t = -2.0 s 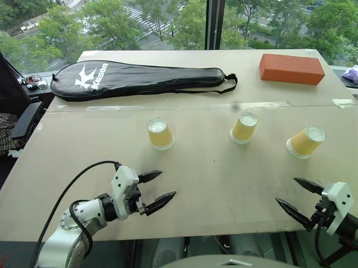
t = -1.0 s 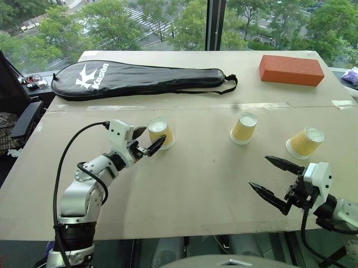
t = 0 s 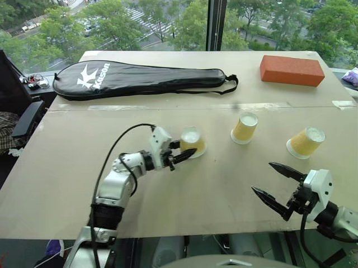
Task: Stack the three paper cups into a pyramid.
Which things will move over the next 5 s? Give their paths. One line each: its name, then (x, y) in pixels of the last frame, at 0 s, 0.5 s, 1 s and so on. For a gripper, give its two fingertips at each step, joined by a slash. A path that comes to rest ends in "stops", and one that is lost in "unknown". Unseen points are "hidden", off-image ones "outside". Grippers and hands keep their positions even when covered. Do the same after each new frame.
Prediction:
yellow paper cup: (193, 142) (207, 146) (205, 147) stops
yellow paper cup: (244, 128) (243, 128) (242, 128) (242, 126) (250, 138) (236, 155) (229, 153) (231, 151) (236, 149) stops
left gripper: (187, 142)/(197, 149) (197, 137)/(209, 156) (174, 145)/(186, 166) (172, 158)/(183, 184) (170, 159)/(181, 186) (168, 168)/(177, 194) (166, 169)/(175, 195) (168, 167)/(177, 193) (173, 164)/(181, 190) stops
right gripper: (268, 163)/(251, 186) (272, 152)/(252, 172) (269, 122)/(247, 134) (252, 116)/(237, 125) (259, 127)/(244, 138) (244, 143)/(229, 156) (237, 140)/(221, 157) (259, 132)/(238, 152) (296, 124)/(271, 140) (263, 135)/(243, 152) (247, 138)/(232, 151)

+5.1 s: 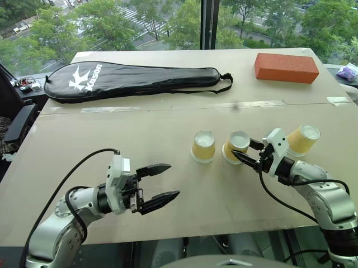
yellow paper cup: (236, 148) (228, 152) stops
yellow paper cup: (300, 141) (300, 141) (300, 141) (300, 141) (298, 140) (294, 137) (300, 141) (305, 143) (304, 140) (254, 117) (223, 131)
left gripper: (171, 166)/(180, 192) (171, 167)/(179, 193) (171, 165)/(180, 192) (173, 162)/(182, 189) (180, 159)/(187, 187) (179, 160)/(187, 187) (180, 161)/(187, 189) (181, 158)/(188, 187) (180, 151)/(188, 181) (159, 147)/(167, 172) (150, 155)/(158, 178)
right gripper: (244, 138)/(231, 150) (235, 141)/(222, 157) (244, 136)/(229, 157) (279, 131)/(260, 149) (334, 126)/(305, 132) (319, 122)/(291, 128) (322, 125)/(294, 131) (320, 129)/(296, 134) (313, 130)/(295, 134) (264, 102)/(245, 118) (227, 114)/(214, 134)

